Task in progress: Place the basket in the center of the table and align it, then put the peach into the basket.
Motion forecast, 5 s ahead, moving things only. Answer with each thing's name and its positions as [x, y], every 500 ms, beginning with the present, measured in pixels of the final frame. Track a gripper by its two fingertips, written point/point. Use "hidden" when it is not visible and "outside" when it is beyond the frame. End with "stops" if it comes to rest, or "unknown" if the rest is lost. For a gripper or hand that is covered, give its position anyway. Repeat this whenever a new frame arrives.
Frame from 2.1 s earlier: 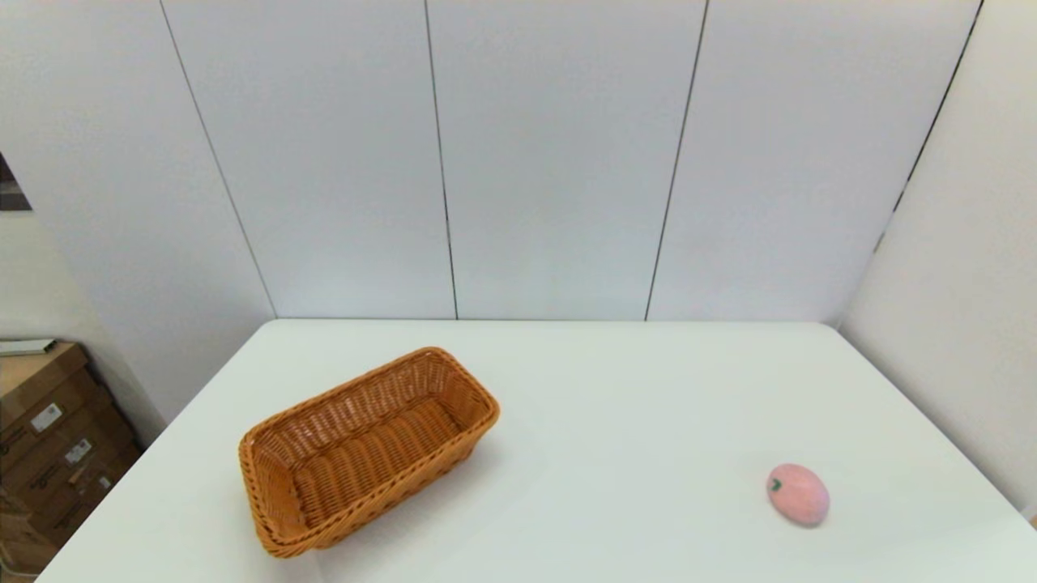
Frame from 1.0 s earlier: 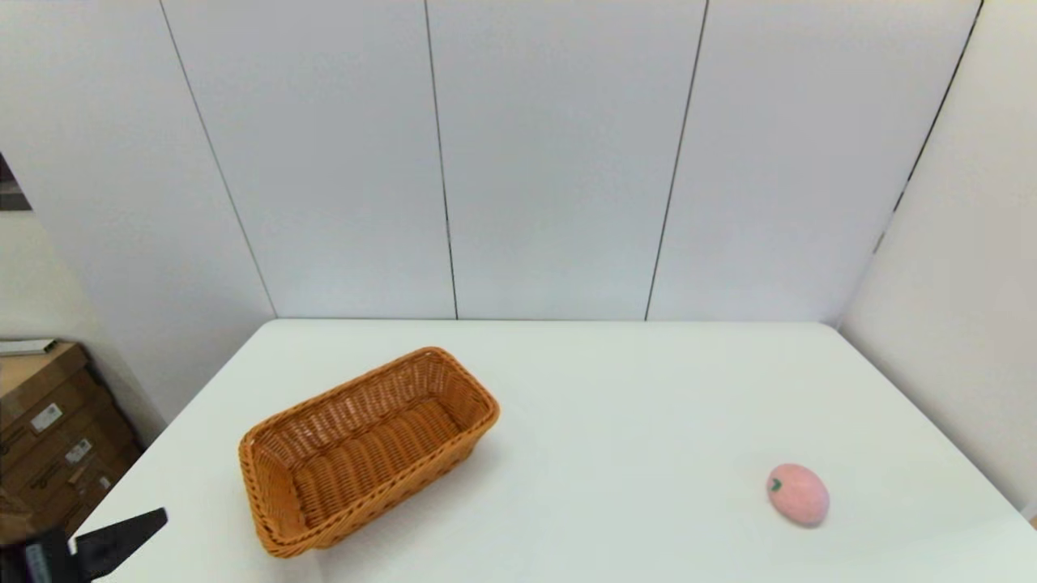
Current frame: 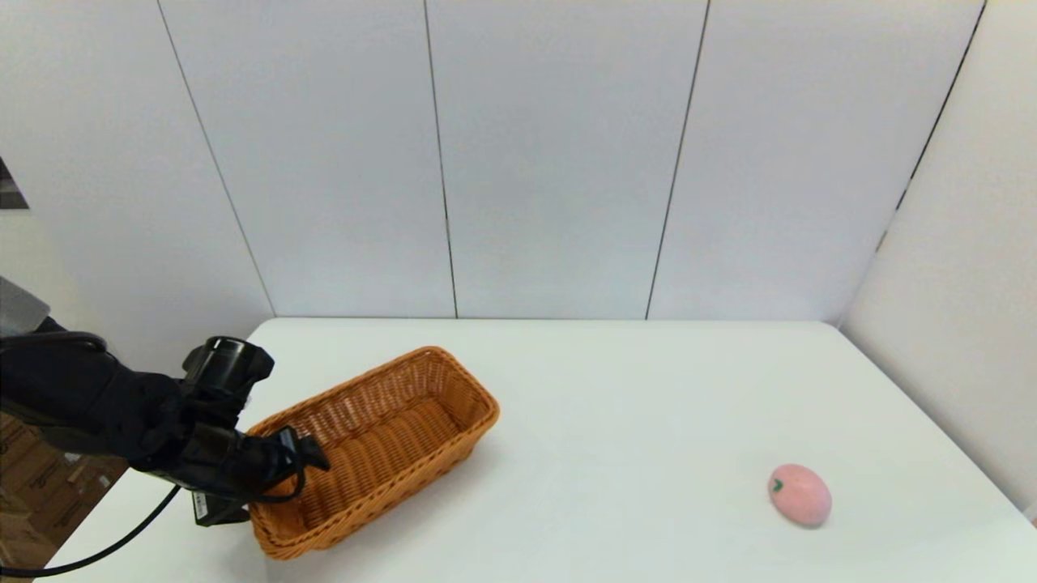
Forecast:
brown wicker basket: [369, 450] [381, 449] [401, 448] [459, 435] [544, 416] [557, 435] [568, 450] [576, 454] stops
left gripper: [330, 466]/[272, 513] [325, 469]/[285, 504] [319, 466]/[299, 483] [360, 447]/[349, 456] [434, 418]/[423, 426] [451, 432]/[441, 440] [466, 443]/[456, 452] [474, 448]/[464, 456] [481, 449]/[463, 461] [491, 436]/[453, 456] [469, 389]/[422, 410]

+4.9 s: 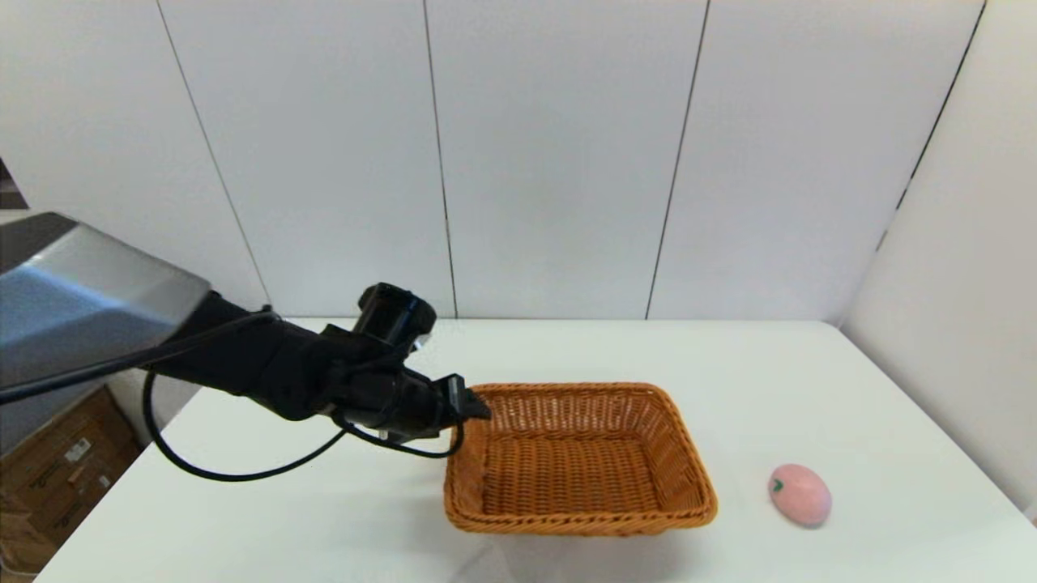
left gripper: [491, 415]/[449, 434] [415, 324]/[353, 350] outside outside outside outside outside outside outside outside outside
right gripper: outside outside outside outside outside outside [915, 537]/[1011, 535] [775, 476]/[847, 450] [756, 476]/[822, 450] [769, 477]/[826, 453] [786, 484]/[824, 460]

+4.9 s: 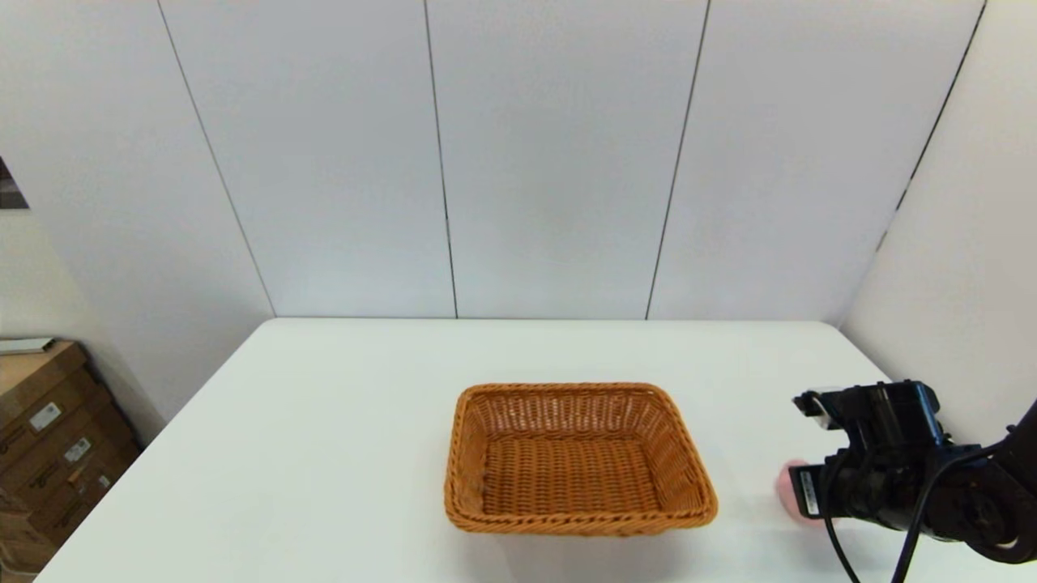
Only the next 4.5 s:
pink peach: [804, 492] [779, 429] [636, 410] [569, 442] [543, 452] stops
right gripper: [789, 492]/[826, 468] [769, 427]/[807, 406] [627, 403]/[659, 389] [560, 407]/[589, 387] [566, 379]/[616, 352] [707, 341]/[785, 298] outside outside outside outside

